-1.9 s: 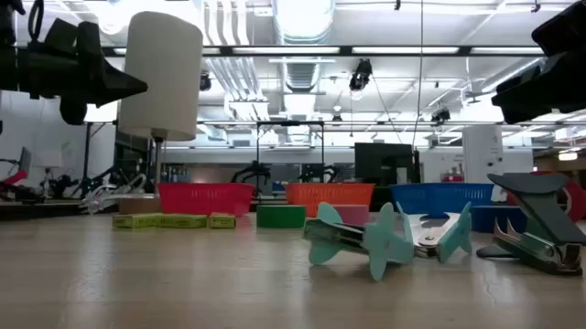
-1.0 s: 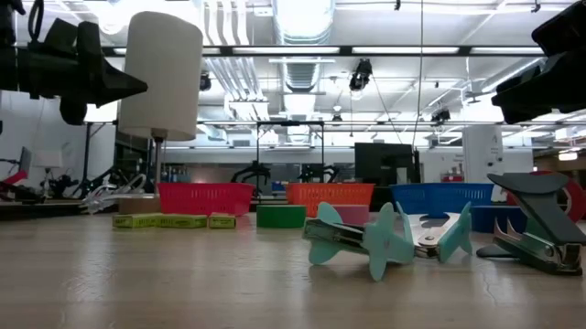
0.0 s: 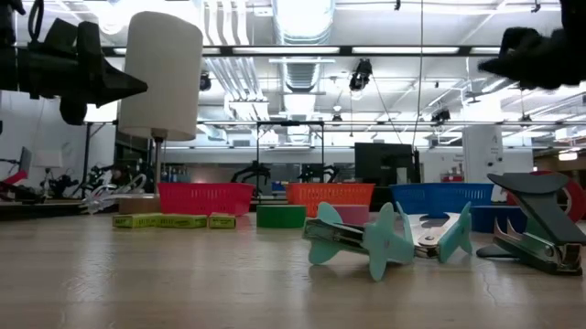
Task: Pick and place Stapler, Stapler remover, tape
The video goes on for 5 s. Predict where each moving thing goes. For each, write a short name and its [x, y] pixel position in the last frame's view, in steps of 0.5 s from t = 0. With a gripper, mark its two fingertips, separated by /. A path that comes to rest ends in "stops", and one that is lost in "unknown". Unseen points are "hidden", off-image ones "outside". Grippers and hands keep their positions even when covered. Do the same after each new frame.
red tape roll: [547, 198] [547, 198] [547, 198] [547, 198] [547, 198] [547, 198] [547, 198] [543, 194] [513, 178] [453, 153] [442, 179]
robot's right gripper: [479, 68]/[479, 68] [477, 32]/[477, 32] [477, 11]/[477, 11] [460, 89]/[459, 93] [498, 136]/[502, 138] [517, 164]/[521, 161] [537, 177]/[540, 174] [546, 189]/[545, 186] [488, 142]/[493, 138] [440, 136]/[446, 135] [430, 174]/[436, 174]

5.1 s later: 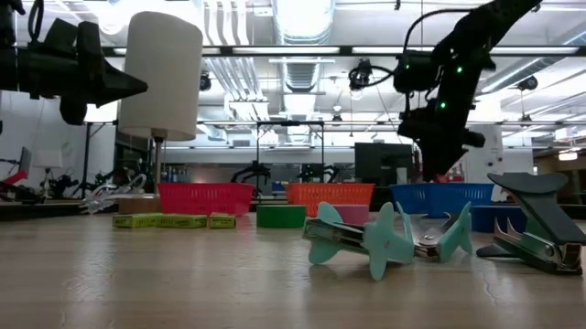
robot's right gripper: [428, 182]/[434, 181] [430, 193]/[437, 192] [430, 193]/[443, 189] [432, 192]/[439, 191] [421, 185]/[429, 186] [433, 188]/[444, 185] [439, 183]/[448, 180] [428, 150]/[433, 152] [476, 163]/[473, 168] [499, 206]/[493, 204] [508, 230]/[502, 225]

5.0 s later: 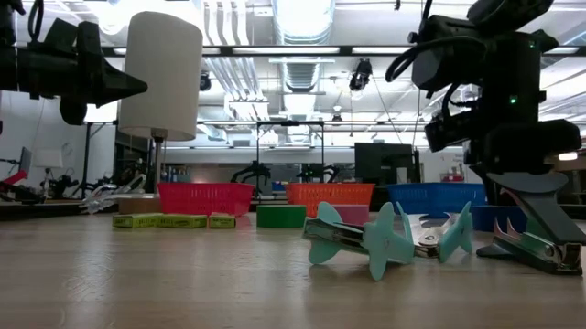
blue tape roll: [499, 219] [478, 185] [427, 127] [428, 148] hidden hidden hidden hidden hidden hidden hidden
robot's right gripper: [508, 230]/[502, 225] [474, 190]/[474, 190] [429, 127]/[431, 126] [437, 172]/[440, 171] [434, 192]/[436, 191] [427, 193]/[429, 193] [421, 195]/[427, 193] [406, 182]/[417, 182] [369, 153]/[379, 159] [355, 142]/[363, 148] [349, 186]/[358, 189]

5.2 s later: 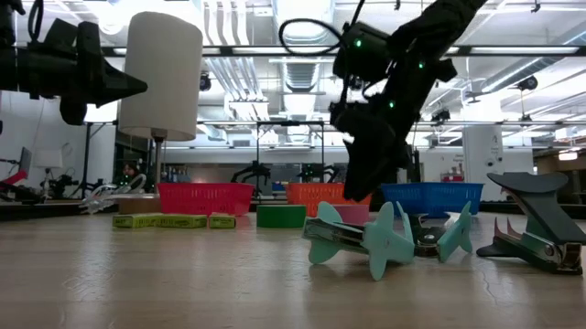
pink tape roll: [345, 216] [349, 216] [359, 197] [380, 164] [411, 142] [442, 172] hidden hidden hidden hidden hidden
robot's right gripper: [347, 198]/[356, 200] [350, 213]/[356, 213] [359, 207]/[360, 207] [380, 146]/[381, 146] [416, 141]/[419, 141] [445, 170]/[448, 169] [443, 181]/[445, 180] [442, 185]/[446, 182] [429, 178]/[439, 171] [381, 152]/[389, 155] [341, 168]/[352, 174]

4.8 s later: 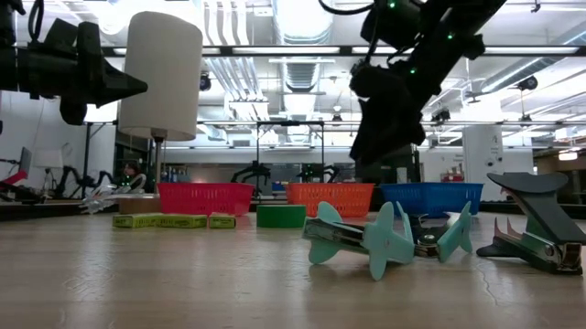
green tape roll: [281, 217] [281, 217] [281, 217] [291, 207] [324, 198] [380, 158] [400, 145] [423, 172] [417, 183] hidden hidden
robot's right gripper: [353, 158]/[363, 164] [306, 178]/[320, 184] [292, 208]/[306, 209] [302, 211]/[307, 212] [331, 200]/[332, 200] [382, 154]/[384, 153] [405, 138]/[406, 137] [428, 164]/[429, 162] [421, 176]/[423, 174] [418, 183]/[419, 181] [416, 184]/[421, 178]

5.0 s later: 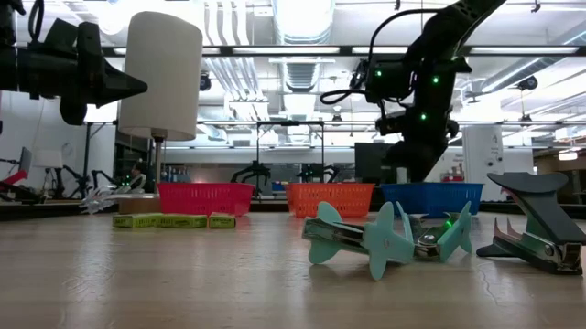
dark grey staple remover: [537, 226] [537, 226] [537, 226] [537, 226] [537, 226] [537, 226] [537, 226] [537, 226] [538, 225] [538, 225] [486, 190]
teal staple remover: [434, 233] [434, 233] [434, 233] [434, 233] [434, 233] [434, 233] [434, 233] [434, 233] [434, 233] [434, 233] [418, 233]
robot's right gripper: [416, 184]/[421, 178] [409, 169]/[417, 164] [411, 165]/[413, 164] [416, 126]/[416, 126] [463, 113]/[463, 113] [542, 98]/[537, 114] [575, 145]/[562, 177] [569, 182]/[559, 200] [538, 181]/[533, 193] [538, 186]/[537, 188] [501, 157]/[501, 157]

